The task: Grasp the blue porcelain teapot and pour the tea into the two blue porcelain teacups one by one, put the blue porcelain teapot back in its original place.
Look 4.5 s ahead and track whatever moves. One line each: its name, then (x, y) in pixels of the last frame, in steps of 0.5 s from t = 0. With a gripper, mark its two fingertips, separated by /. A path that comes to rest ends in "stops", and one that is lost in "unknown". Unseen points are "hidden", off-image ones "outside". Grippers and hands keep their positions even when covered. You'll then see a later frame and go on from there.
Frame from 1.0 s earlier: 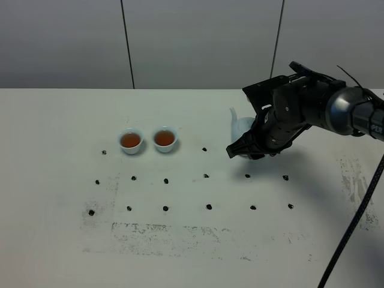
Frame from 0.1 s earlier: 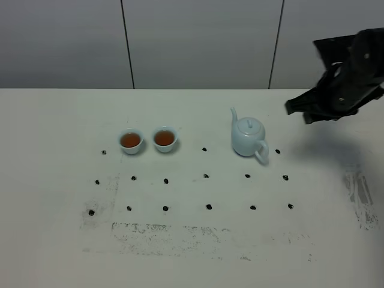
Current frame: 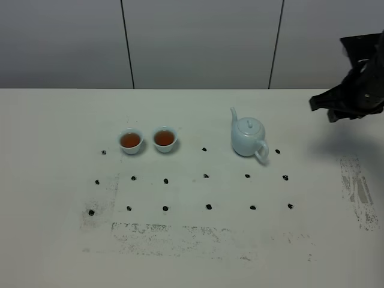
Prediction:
black robot gripper: (334, 117)/(354, 112) (366, 110)/(382, 105) outside outside outside outside outside outside outside outside

